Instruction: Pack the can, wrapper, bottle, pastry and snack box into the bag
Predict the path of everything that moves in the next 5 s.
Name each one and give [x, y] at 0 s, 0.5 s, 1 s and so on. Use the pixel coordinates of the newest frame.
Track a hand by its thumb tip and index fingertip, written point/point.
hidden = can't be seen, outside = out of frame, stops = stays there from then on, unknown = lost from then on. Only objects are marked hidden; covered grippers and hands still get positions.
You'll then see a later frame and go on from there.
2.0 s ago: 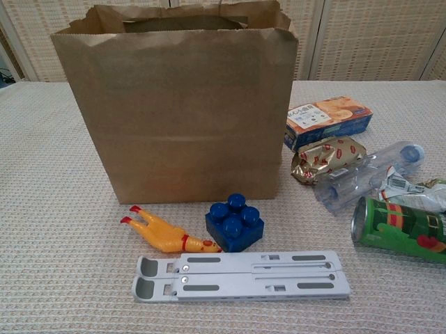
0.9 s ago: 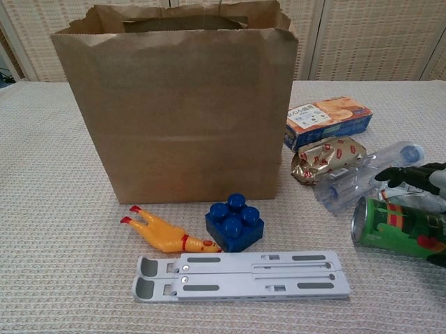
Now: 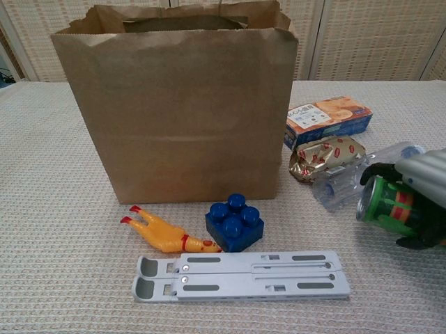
green chip can: [406, 212] [417, 57] hidden hidden [253, 7] [190, 11] hidden hidden hidden hidden hidden
crumpled white wrapper: [416, 202] [415, 207] [415, 207] [415, 207] [415, 207] [415, 207] [415, 207] [415, 207] [415, 207] [414, 205] [419, 102]
five-fingered robot hand: [397, 242]/[362, 182] [409, 108]/[386, 36] outside outside outside [160, 22]/[150, 3] outside [444, 97]/[431, 35] [445, 189]/[432, 136] [440, 223]/[416, 185] outside

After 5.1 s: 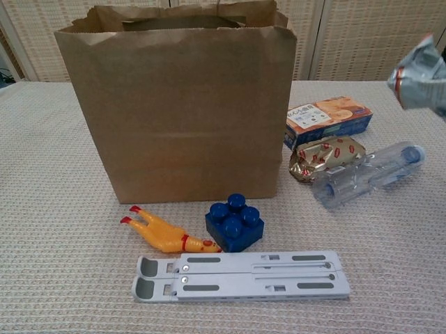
crumpled white wrapper: [421, 77] hidden [226, 10] [186, 14] [241, 13] hidden hidden hidden hidden hidden hidden
clear plastic bottle: [367, 175] [367, 175] [367, 175] [367, 175] [367, 175] [367, 175] [367, 175] [367, 175] [366, 174] [371, 174] [397, 109]
five-fingered robot hand: outside outside outside [181, 28]/[164, 7] outside outside [338, 47]/[316, 18] [437, 164]/[376, 103] [401, 209]/[347, 151] [391, 202]/[352, 158] [413, 128]/[384, 97]

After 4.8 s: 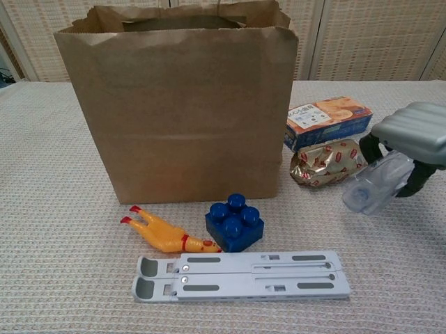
clear plastic bottle: [387, 174] [411, 13] hidden [242, 14] [222, 17] [255, 27] hidden hidden hidden hidden hidden
gold foil-wrapped pastry: [330, 163] [330, 163] [330, 163] [330, 163] [330, 163] [330, 163] [330, 163] [330, 163] [329, 163] [330, 151] hidden
five-fingered robot hand: [397, 195]/[370, 162] [437, 28]/[404, 0] outside outside outside outside [417, 136]/[361, 56] [389, 167]/[340, 97] [354, 184]/[323, 137] [341, 163]/[323, 132] outside

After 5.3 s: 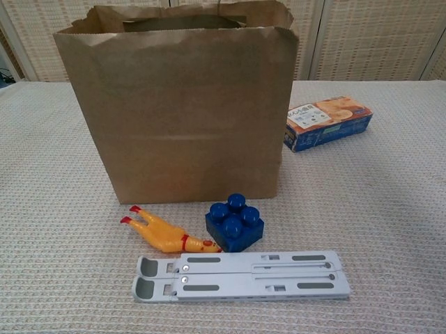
blue and orange snack box: [325, 123] [325, 123] [325, 123] [325, 123] [325, 123] [325, 123] [325, 124] [325, 126] [348, 86] [382, 22] hidden
five-fingered robot hand: outside [208, 7]/[194, 0] [243, 15]/[217, 4] [345, 51]/[317, 5] [390, 109]/[355, 49] [354, 131]/[317, 84] [328, 143]/[295, 102] [311, 149]/[285, 114] [323, 111]/[307, 72] [351, 51]/[341, 3] outside

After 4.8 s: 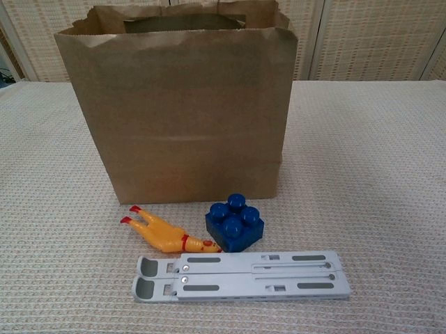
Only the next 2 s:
five-fingered robot hand: outside outside [249, 26]/[156, 18] [249, 31]/[143, 24] outside

